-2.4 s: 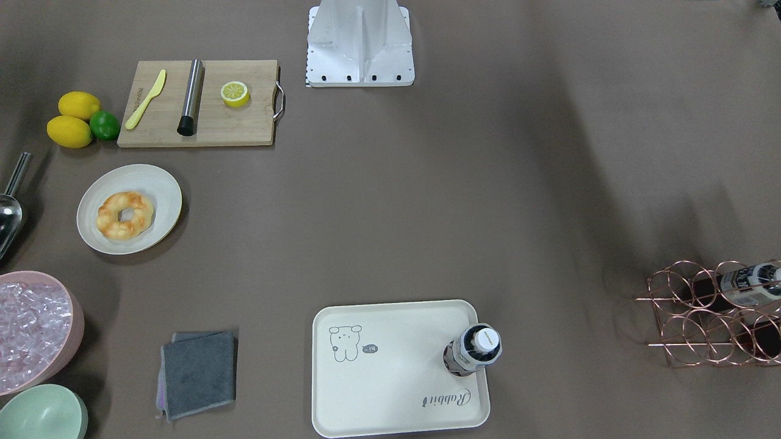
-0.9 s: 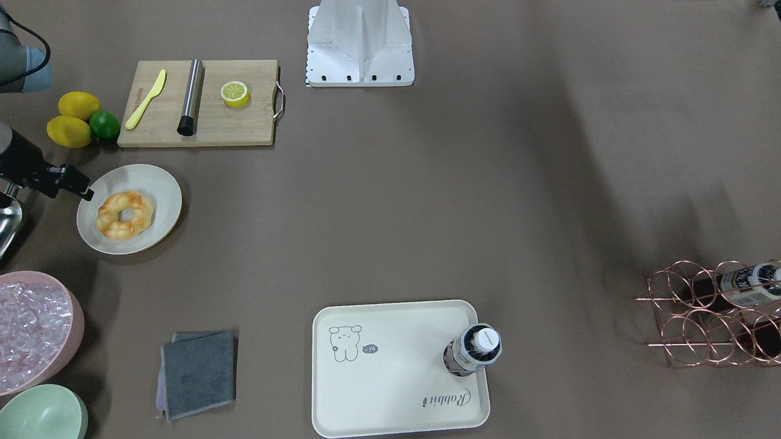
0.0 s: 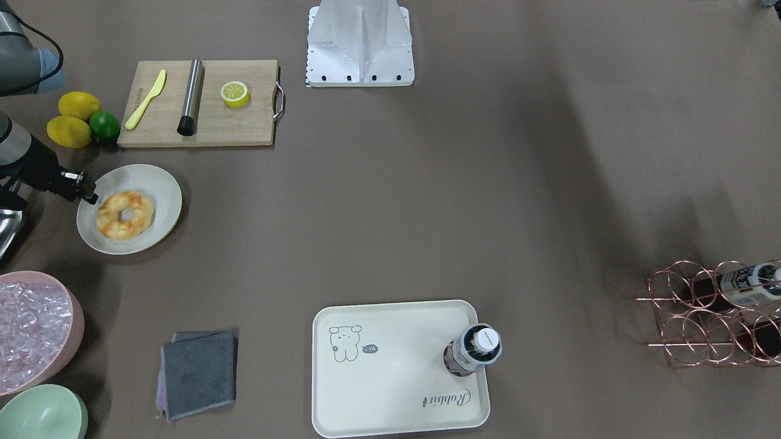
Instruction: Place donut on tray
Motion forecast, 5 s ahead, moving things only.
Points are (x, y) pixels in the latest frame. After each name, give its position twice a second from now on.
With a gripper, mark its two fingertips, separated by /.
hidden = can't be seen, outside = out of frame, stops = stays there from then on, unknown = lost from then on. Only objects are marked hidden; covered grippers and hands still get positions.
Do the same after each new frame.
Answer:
round white plate: (129, 209) (140, 212) (195, 230) (273, 255) (347, 280) (361, 321) (371, 351) (378, 364) stops
golden donut: (124, 215) (136, 218) (190, 236) (265, 261) (337, 286) (350, 327) (360, 355) (366, 366) stops
black robot gripper: (95, 199)/(92, 200) (101, 201)/(97, 203) (154, 214)/(151, 217) (231, 234)/(227, 236) (305, 254)/(301, 256) (327, 289)/(323, 292) (342, 317)/(339, 320) (353, 330)/(348, 332) (341, 318)/(336, 320) (315, 295)/(310, 298) outside

